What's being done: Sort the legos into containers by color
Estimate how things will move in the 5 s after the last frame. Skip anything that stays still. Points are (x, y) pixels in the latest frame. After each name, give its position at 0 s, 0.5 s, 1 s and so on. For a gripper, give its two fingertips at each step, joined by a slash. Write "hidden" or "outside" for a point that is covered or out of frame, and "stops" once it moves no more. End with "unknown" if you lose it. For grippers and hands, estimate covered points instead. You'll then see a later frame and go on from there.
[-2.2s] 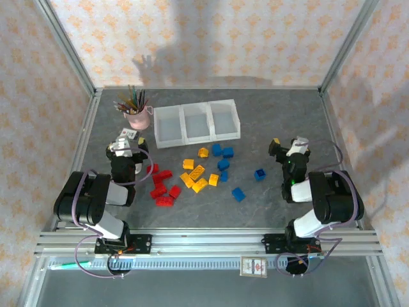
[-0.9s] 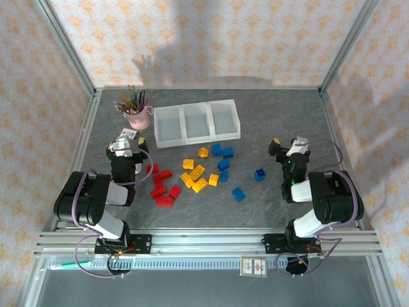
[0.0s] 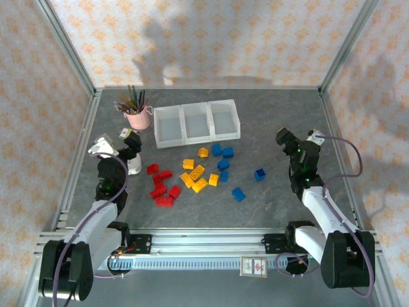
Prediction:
small yellow lego brick: (189, 164) (189, 164) (189, 164) hidden hidden hidden hidden hidden hidden (166, 132) (166, 132)
robot's left gripper: (112, 139)/(131, 130) (125, 150)/(142, 139) (159, 163)/(179, 158) (176, 162)/(195, 161) (179, 162)/(195, 163) (183, 161)/(191, 162) (175, 140)/(184, 140) (164, 121)/(172, 119) (162, 122)/(176, 119) (182, 137)/(198, 137) (193, 152)/(212, 154)
robot's right gripper: (277, 133)/(295, 142) (258, 143)/(276, 151) (228, 165)/(246, 167) (218, 171)/(237, 173) (218, 172)/(237, 174) (217, 171)/(236, 173) (213, 161)/(231, 163) (212, 155)/(231, 158) (216, 152)/(235, 155) (222, 159)/(241, 162) (224, 165)/(242, 167)

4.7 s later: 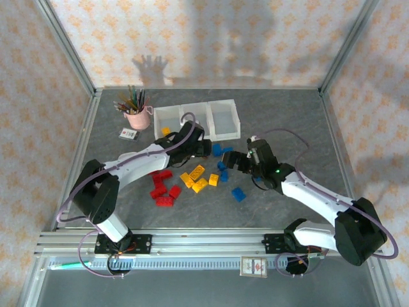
robot's left gripper: (190, 145)/(207, 146) (194, 152)/(211, 153) (195, 153)/(210, 154) (199, 152)/(209, 153) (195, 144)/(204, 144) (175, 123)/(183, 121) (167, 120)/(179, 117) (169, 126)/(184, 123) (186, 156)/(202, 158) (189, 169)/(204, 172) (191, 169)/(202, 172)
robot's right gripper: (222, 164)/(241, 167) (224, 165)/(242, 167) (224, 165)/(242, 168) (224, 166)/(243, 169) (222, 163)/(240, 164) (207, 160)/(226, 162) (203, 152)/(221, 154) (208, 153)/(226, 155) (218, 174)/(235, 175) (220, 180)/(236, 181) (220, 180)/(236, 181)

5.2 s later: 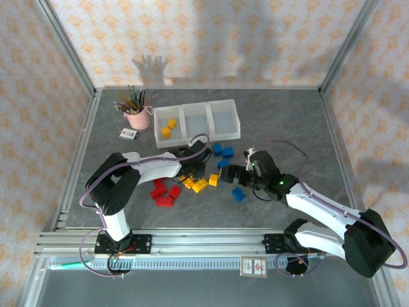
long yellow lego brick: (197, 173) (194, 168) hidden hidden hidden hidden (174, 128) stops
robot's left gripper: (192, 168)/(201, 171) (191, 162)/(198, 164) (173, 135)/(179, 135) (168, 117)/(174, 115) (165, 118)/(176, 115) (179, 138)/(191, 137) (200, 166)/(215, 167) (209, 173)/(223, 176) (212, 175)/(220, 177) (211, 167)/(218, 168) (180, 133)/(187, 133)
robot's right gripper: (220, 180)/(236, 181) (217, 173)/(234, 173) (206, 163)/(223, 164) (203, 157)/(221, 158) (203, 153)/(221, 155) (217, 158)/(235, 160) (228, 174)/(247, 178) (232, 177)/(251, 182) (233, 179)/(251, 183) (229, 174)/(247, 177) (214, 162)/(230, 164)

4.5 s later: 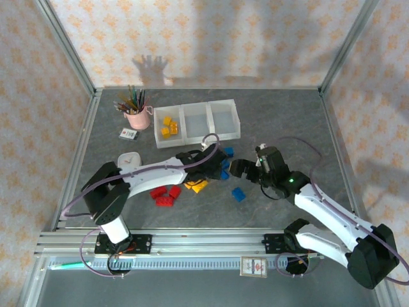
robot's left gripper: (211, 167)/(218, 169) (180, 134)/(187, 133) (168, 116)/(175, 115) (166, 117)/(178, 114) (173, 131)/(187, 129) (190, 165)/(204, 167) (193, 179)/(207, 183) (198, 182)/(210, 187) (200, 184)/(208, 187) (197, 163)/(203, 164) (169, 127)/(176, 126)
robot's right gripper: (229, 174)/(248, 177) (214, 162)/(231, 164) (210, 157)/(226, 159) (209, 155)/(226, 157) (212, 163)/(229, 165) (219, 184)/(236, 185) (222, 189)/(238, 190) (222, 189)/(238, 190) (222, 190)/(238, 191) (217, 177)/(232, 178) (211, 169)/(227, 171)

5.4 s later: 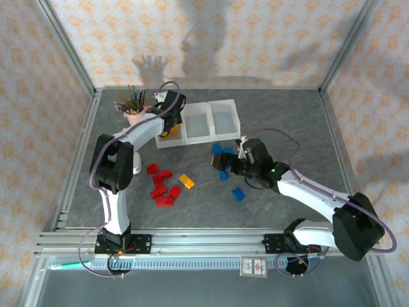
robot's left gripper: (164, 117)/(172, 115) (159, 117)/(173, 114) (169, 148)/(185, 147) (177, 170)/(194, 169) (178, 180)/(195, 180) (190, 177)/(205, 177) (187, 180)/(202, 180) (193, 179)/(200, 180) (188, 165)/(195, 165) (162, 116)/(168, 115) (160, 117)/(171, 114)
robot's right gripper: (211, 168)/(228, 170) (213, 167)/(229, 169) (219, 174)/(235, 175) (223, 186)/(239, 188) (223, 185)/(239, 187) (223, 185)/(239, 187) (223, 185)/(239, 187) (223, 185)/(239, 187) (218, 177)/(234, 178) (212, 166)/(228, 167) (213, 163)/(229, 164)

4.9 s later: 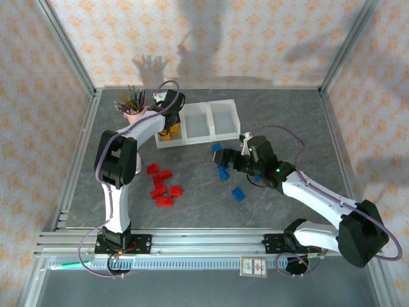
robot's left gripper: (160, 118)/(170, 115) (163, 116)/(178, 112) (196, 158)/(212, 156) (212, 170)/(228, 165) (218, 176)/(231, 171) (222, 174)/(229, 172) (223, 170)/(228, 168) (203, 146)/(208, 145) (184, 119)/(189, 118) (190, 119)/(200, 118) (196, 122)/(210, 121)
robot's right gripper: (213, 164)/(229, 165) (219, 160)/(236, 163) (230, 168)/(249, 172) (242, 172)/(259, 179) (242, 172)/(259, 180) (242, 172)/(259, 179) (240, 172)/(256, 177) (225, 169)/(241, 172) (218, 163)/(233, 167) (221, 159)/(238, 164) (233, 154)/(249, 160)

